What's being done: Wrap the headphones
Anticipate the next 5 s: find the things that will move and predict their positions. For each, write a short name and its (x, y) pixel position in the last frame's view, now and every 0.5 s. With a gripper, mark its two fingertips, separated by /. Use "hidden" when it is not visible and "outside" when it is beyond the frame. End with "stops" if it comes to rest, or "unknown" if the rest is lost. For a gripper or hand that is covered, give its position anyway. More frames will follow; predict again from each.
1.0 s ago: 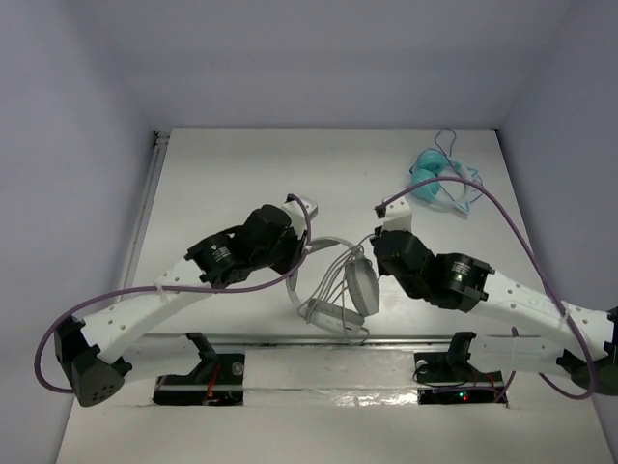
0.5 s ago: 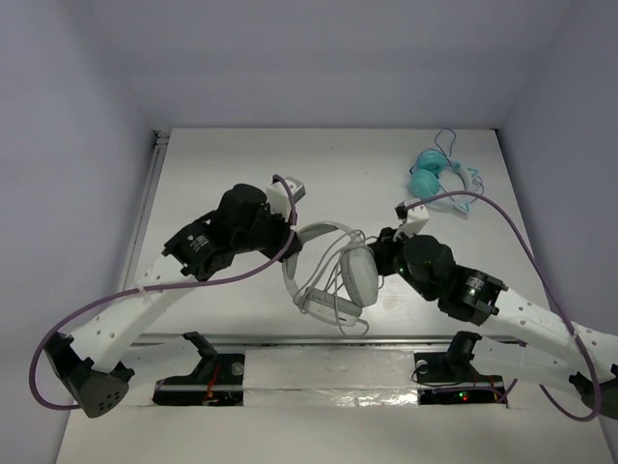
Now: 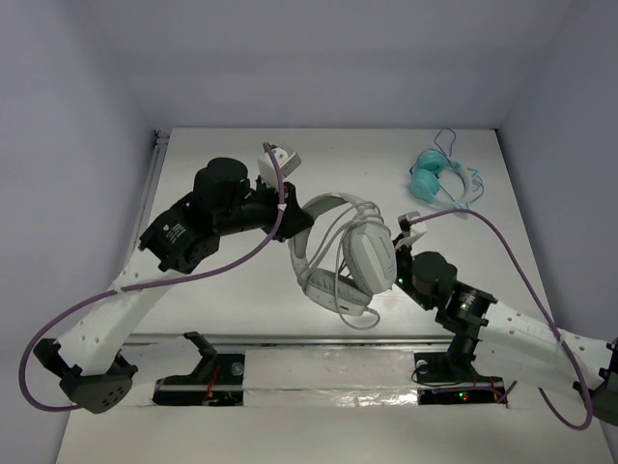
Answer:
white headphones with cable: (344, 255) (348, 241) (355, 216) (341, 201) (343, 212) (344, 220) (338, 224) (336, 226) (333, 226) (338, 234) (350, 259)
robot's left gripper: (311, 219)/(312, 220) (312, 210)/(313, 210) (316, 199)/(316, 199) (301, 205)/(301, 204) (301, 216)/(302, 216) (305, 231)/(306, 230) (299, 239)/(300, 239) (296, 241)/(297, 241) (295, 246)/(296, 245) (300, 249)/(301, 248) (308, 266)/(310, 266)
robot's right gripper: (351, 251)/(364, 247) (345, 259)/(356, 255) (343, 267)/(344, 267) (342, 275)/(342, 275) (331, 279)/(332, 279) (324, 265)/(325, 265) (325, 255)/(325, 256) (329, 247)/(328, 249) (331, 237)/(329, 241) (328, 216)/(322, 232) (343, 201)/(338, 219)

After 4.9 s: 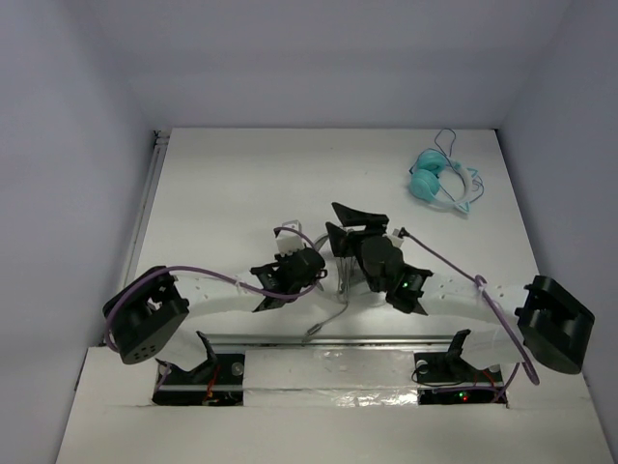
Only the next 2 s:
white headphones with cable: (350, 263) (352, 245) (353, 235) stops
robot's left gripper: (307, 265)/(309, 265) (314, 251)/(316, 250) (302, 225)/(328, 221) (250, 190)/(283, 182) (226, 193)/(260, 188)
robot's right gripper: (338, 202)/(332, 220) (372, 190)/(372, 190) (440, 212)/(455, 225) (484, 223)/(499, 229) (487, 229)/(503, 231)

